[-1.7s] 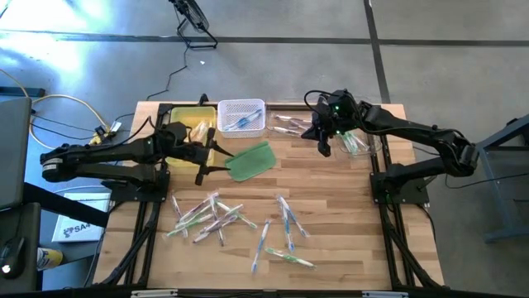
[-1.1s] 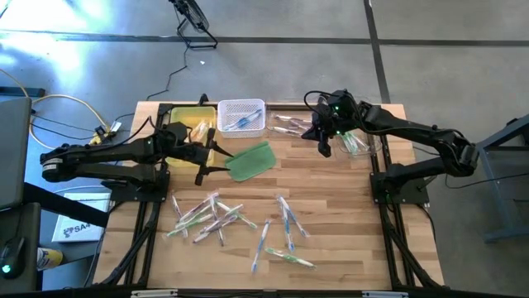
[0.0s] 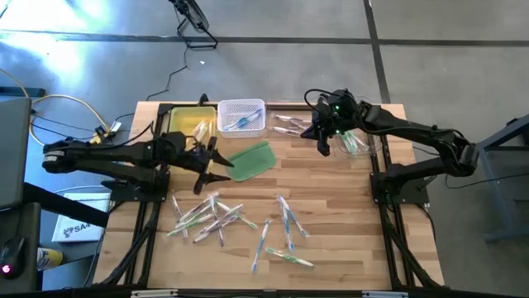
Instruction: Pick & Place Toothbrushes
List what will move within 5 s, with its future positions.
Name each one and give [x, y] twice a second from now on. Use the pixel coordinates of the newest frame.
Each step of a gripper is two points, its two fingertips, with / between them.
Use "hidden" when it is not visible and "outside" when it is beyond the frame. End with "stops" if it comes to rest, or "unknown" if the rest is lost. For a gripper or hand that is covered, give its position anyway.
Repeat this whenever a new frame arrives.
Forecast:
wrapped purple toothbrush: [217, 220] [217, 220] [217, 220] [217, 220] [220, 218] [222, 218] [224, 218] [224, 218] [223, 217] [223, 211] [234, 195]
wrapped purple toothbrush: [215, 228] [215, 228] [215, 228] [215, 228] [217, 227] [219, 226] [221, 226] [222, 227] [218, 229] [212, 235] [214, 246]
wrapped purple toothbrush: [222, 219] [222, 219] [222, 219] [222, 219] [224, 218] [226, 218] [228, 218] [229, 218] [229, 219] [233, 218] [243, 216]
wrapped green toothbrush: [236, 214] [236, 214] [236, 214] [236, 214] [237, 214] [238, 215] [239, 215] [240, 216] [244, 219] [246, 223] [246, 223]
robot's left gripper: [235, 168]/[231, 180] [225, 194]/[226, 202] [208, 209]/[213, 214] [208, 210]/[215, 214] [211, 206]/[219, 210] [215, 206]/[222, 210] [216, 203]/[223, 207] [217, 203]/[224, 207] [220, 205]/[222, 205] [229, 204]/[230, 204] [244, 181]/[244, 181]

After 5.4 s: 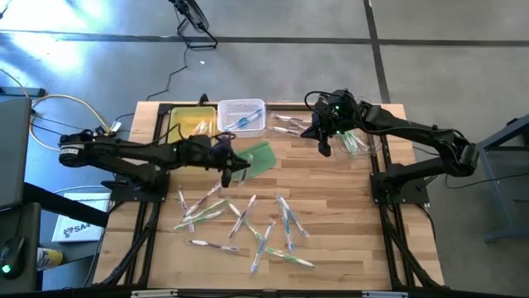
wrapped purple toothbrush: [245, 171] [249, 157] [253, 147] [254, 147] [254, 147] [254, 147] [256, 148] [258, 150] [259, 151] [259, 150] [262, 145]
robot's left gripper: [250, 164]/[250, 165] [253, 148]/[253, 149] [256, 138]/[256, 139] [256, 138]/[256, 138] [256, 137]/[256, 138] [256, 138]/[256, 139] [262, 143]/[261, 143] [261, 142]/[261, 143] [261, 142]/[261, 144] [262, 138]/[261, 148] [259, 134]/[258, 145]
robot's right gripper: [301, 136]/[301, 136] [298, 132]/[298, 132] [289, 136]/[289, 135] [270, 141]/[271, 135] [260, 153]/[260, 141] [256, 156]/[255, 144] [255, 156]/[255, 144] [256, 152]/[255, 149] [256, 151]/[256, 150] [256, 151]/[256, 150] [261, 144]/[261, 143]

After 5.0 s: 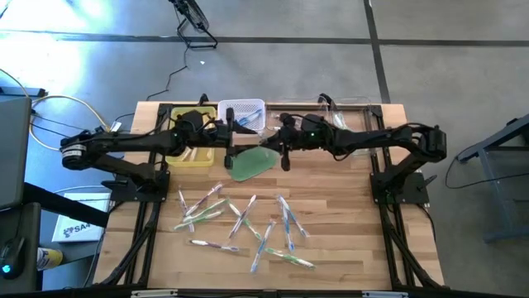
wrapped purple toothbrush: [262, 145] [279, 123] [297, 101] [301, 107] [296, 118] stops
robot's left gripper: [259, 134]/[258, 145] [254, 132]/[254, 143] [252, 135]/[251, 146] [252, 135]/[251, 146] [252, 134]/[251, 146] [252, 135]/[251, 146] [252, 135]/[251, 146] [251, 137]/[250, 148] [250, 135]/[250, 146] [253, 151]/[253, 155] [251, 154]/[251, 154]
robot's right gripper: [261, 144]/[261, 143] [277, 121]/[277, 121] [296, 106]/[297, 105] [299, 113]/[300, 113] [300, 119]/[300, 119] [299, 124]/[299, 120] [295, 121]/[297, 114] [293, 132]/[293, 132] [290, 155]/[290, 154] [288, 161]/[288, 161] [288, 169]/[288, 168]

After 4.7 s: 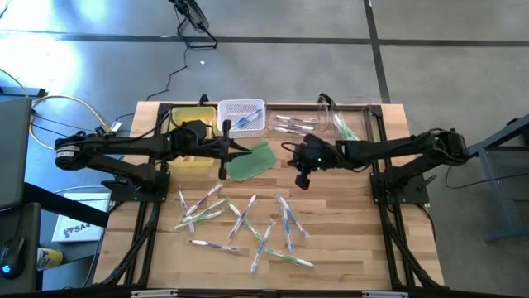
robot's left gripper: [252, 152]/[252, 152] [250, 156]/[250, 156] [248, 160]/[248, 160] [248, 161]/[248, 161] stops
robot's right gripper: [288, 164]/[288, 164] [288, 170]/[288, 169] [290, 181]/[290, 181] [298, 191]/[298, 191] [303, 201]/[303, 201] [304, 213]/[304, 213] [300, 215]/[302, 210] [296, 222]/[301, 216] [296, 224]/[301, 218] [300, 222]/[300, 222] [308, 214]/[309, 213]

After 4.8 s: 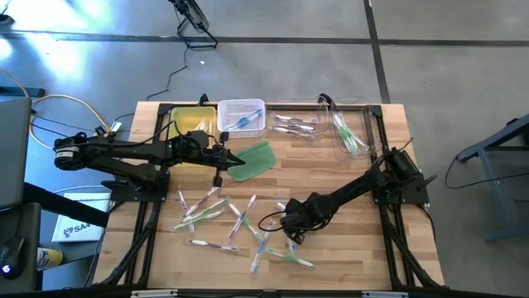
wrapped blue toothbrush: [297, 219] [295, 187] [293, 154] [271, 136] [264, 132] [262, 131] stops
robot's left gripper: [245, 164]/[245, 164] [245, 159]/[245, 160] [242, 137]/[242, 137] [240, 134]/[240, 135] [246, 127]/[246, 127] [246, 120]/[247, 133] [249, 120]/[251, 134] [261, 118]/[263, 132] [262, 124]/[263, 131] stops
robot's right gripper: [304, 222]/[304, 221] [311, 196]/[312, 195] [299, 160]/[299, 159] [277, 142]/[277, 141] [270, 137]/[270, 137] [268, 135]/[268, 135] [267, 134]/[267, 134] [268, 134]/[268, 134] [268, 131]/[268, 131] stops

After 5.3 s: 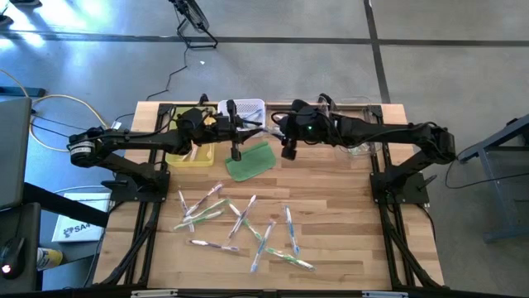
wrapped blue toothbrush: [262, 129] [252, 109] [248, 110] [244, 111] stops
robot's left gripper: [263, 126]/[263, 129] [252, 104]/[253, 107] [239, 93]/[240, 96] [243, 101]/[244, 103] [240, 106]/[241, 108] [245, 105]/[247, 110] [244, 103]/[248, 110] [251, 106]/[253, 114] [256, 104]/[257, 113] [239, 114]/[240, 124] [231, 128]/[231, 138]
robot's right gripper: [274, 133]/[277, 122] [295, 135]/[298, 123] [297, 139]/[299, 130] [297, 140]/[299, 130] [297, 140]/[299, 130] [297, 139]/[299, 130] [297, 139]/[299, 130] [296, 139]/[299, 130] [295, 138]/[299, 130] [292, 137]/[297, 129] [283, 145]/[287, 137]

